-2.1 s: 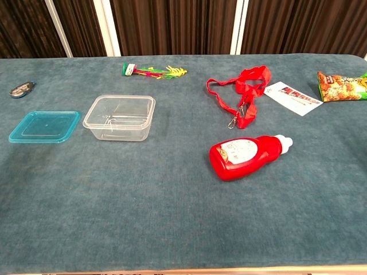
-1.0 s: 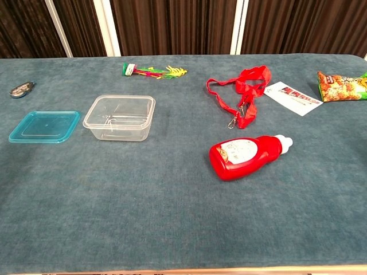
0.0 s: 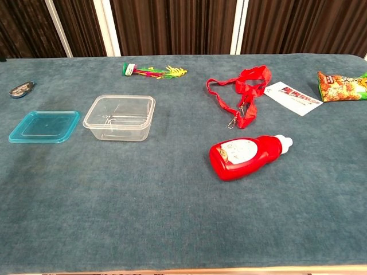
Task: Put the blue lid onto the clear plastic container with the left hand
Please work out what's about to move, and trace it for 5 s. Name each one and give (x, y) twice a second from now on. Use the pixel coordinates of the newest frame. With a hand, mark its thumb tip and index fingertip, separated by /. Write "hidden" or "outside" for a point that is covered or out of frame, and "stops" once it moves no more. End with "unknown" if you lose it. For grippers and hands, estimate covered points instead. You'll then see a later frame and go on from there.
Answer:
blue plastic lid: (45, 127) (45, 127) (45, 127) (45, 127) (45, 127) (45, 127) (45, 127) (42, 127) (40, 123) (40, 108) (59, 93)
left robot hand: (0, 117)/(6, 61) (11, 129)/(38, 82) (25, 136)/(54, 92) (33, 144)/(63, 100) (37, 147)/(68, 104) (38, 148)/(69, 105) (38, 148)/(70, 105) (38, 146)/(67, 103) (34, 142)/(65, 99) (33, 128)/(66, 83) (51, 113)/(85, 67)

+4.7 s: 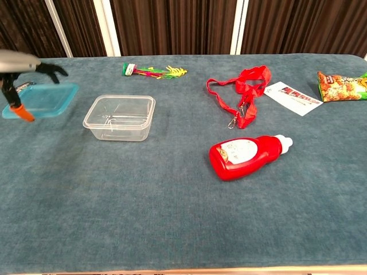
blue plastic lid: (41, 101) (71, 89) (96, 91) (107, 97) (110, 101) (111, 104) (113, 105) (116, 108) stops
left robot hand: (33, 120)/(68, 75) (63, 108)/(97, 62) (89, 109)/(122, 65) (102, 115)/(134, 73) (105, 120)/(137, 78) (106, 123)/(138, 80) (109, 124)/(139, 81) (111, 127)/(142, 85) stops

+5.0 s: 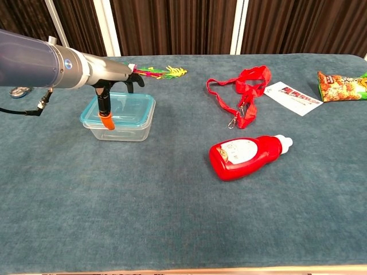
left robot hand: (112, 129)/(143, 87) (113, 129)/(144, 87) (113, 130)/(143, 87) (114, 130)/(144, 87) (116, 131)/(146, 88) (117, 132)/(146, 89) (116, 133)/(146, 91) (114, 132)/(145, 90) (110, 127)/(142, 85) (98, 103)/(129, 64) (99, 81)/(112, 71)

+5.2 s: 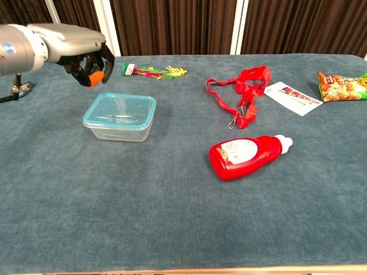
left robot hand: (103, 74)/(104, 82) (104, 79)/(104, 87) (111, 88)/(111, 96) (118, 94)/(117, 102) (118, 96)/(118, 104) (119, 97)/(119, 105) (120, 96)/(120, 104) (120, 96)/(120, 105) (121, 97)/(121, 106) (123, 88)/(124, 97) (108, 93)/(109, 102)

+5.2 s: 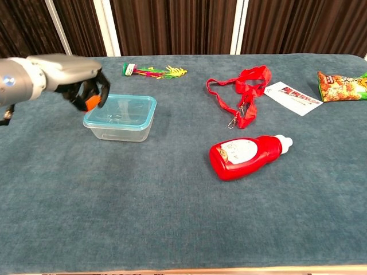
left robot hand: (99, 97)/(100, 107) (97, 110)/(97, 119) (104, 113)/(105, 122) (106, 115)/(107, 125) (107, 116)/(106, 127) (108, 116)/(106, 129) (108, 116)/(106, 129) (108, 115)/(105, 130) (108, 114)/(105, 130) stops

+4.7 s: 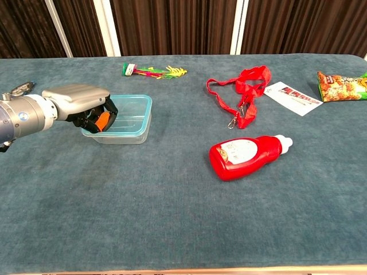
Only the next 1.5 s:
left robot hand: (108, 113)/(104, 131) (109, 111)/(106, 129) (106, 82)/(105, 100) (61, 71)/(77, 46)

